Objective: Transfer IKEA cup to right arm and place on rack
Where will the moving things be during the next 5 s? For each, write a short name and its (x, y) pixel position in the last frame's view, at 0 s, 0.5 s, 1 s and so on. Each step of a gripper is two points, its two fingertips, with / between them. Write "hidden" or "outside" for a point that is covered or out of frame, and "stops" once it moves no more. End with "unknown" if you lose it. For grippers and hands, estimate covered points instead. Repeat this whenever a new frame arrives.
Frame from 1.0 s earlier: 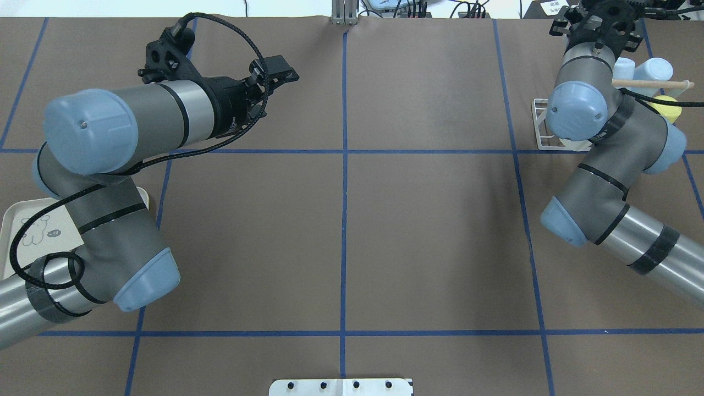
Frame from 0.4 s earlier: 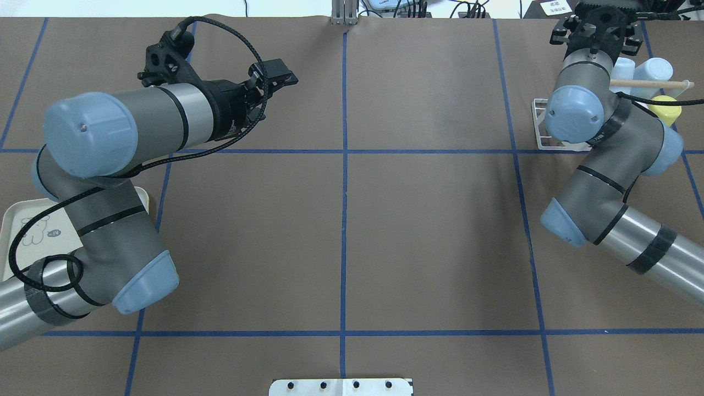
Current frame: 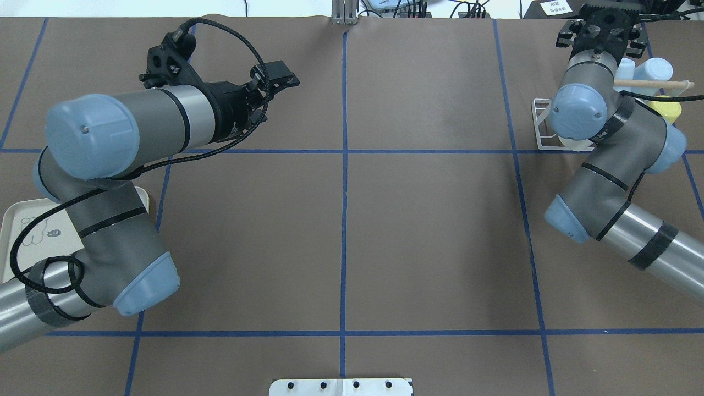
robot's left gripper: (265, 113)/(294, 80) (265, 114)/(294, 81) (260, 117)/(289, 85) (259, 117)/(289, 85) (261, 116)/(290, 83) (239, 108)/(271, 79) (165, 80)/(208, 65) (78, 86)/(128, 89) (15, 109)/(64, 121) outside/(17, 143) outside
robot's right gripper: (590, 18)/(625, 22) (588, 23)/(624, 26) (583, 31)/(618, 34) (575, 40)/(615, 44) (564, 29)/(612, 32) outside outside (674, 42)/outside outside outside outside

